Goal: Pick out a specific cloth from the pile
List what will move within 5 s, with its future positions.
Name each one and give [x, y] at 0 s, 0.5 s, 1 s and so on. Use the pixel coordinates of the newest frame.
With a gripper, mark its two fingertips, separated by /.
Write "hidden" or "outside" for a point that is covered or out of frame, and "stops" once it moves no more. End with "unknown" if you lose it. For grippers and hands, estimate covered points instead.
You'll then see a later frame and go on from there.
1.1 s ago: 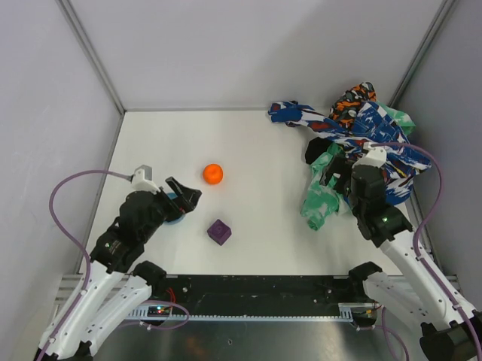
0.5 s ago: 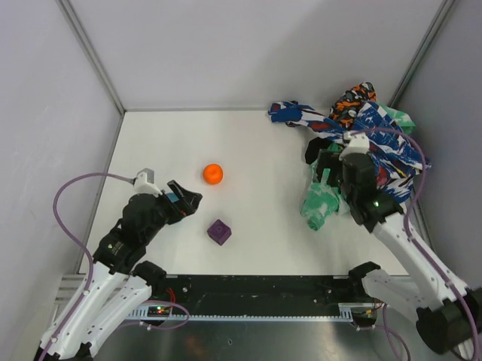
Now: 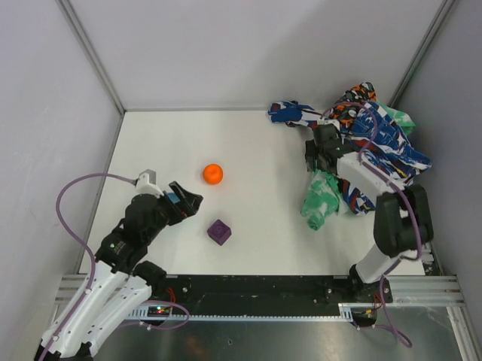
black cloth: [322, 154] [322, 152] [325, 151] [332, 152] [334, 151] [333, 149] [327, 148] [300, 145] [272, 123] [246, 99] [216, 120]
green and white cloth: [336, 178] [336, 173] [352, 167] [374, 164] [372, 163] [368, 162] [360, 162] [353, 162] [349, 165] [346, 168] [346, 169]
blue patterned cloth: [371, 147] [370, 147] [371, 142] [371, 135] [371, 135] [368, 136] [364, 137] [365, 141] [357, 144] [345, 147] [345, 147]
orange and black patterned cloth: [353, 105] [352, 103] [354, 100] [355, 97] [354, 96] [353, 96] [349, 96] [344, 98] [340, 100] stops
left gripper: [172, 183]/[203, 197] [186, 172]/[211, 191] [231, 144]/[248, 169] [289, 122]/[299, 150] [317, 130]/[327, 152] [324, 136]/[335, 149] [322, 144]/[328, 152] [294, 131]/[296, 137] [263, 101]/[263, 109] [236, 71]/[236, 80] [213, 82]/[217, 99]
right gripper: [310, 166]/[322, 168] [323, 159]/[333, 164] [364, 159]/[373, 166] [399, 165]/[407, 174] [396, 164]/[404, 173] [389, 162]/[398, 171] [381, 161]/[390, 169] [379, 164]/[387, 172] [379, 166]/[387, 173] [379, 159]/[388, 169] [373, 147]/[384, 161]

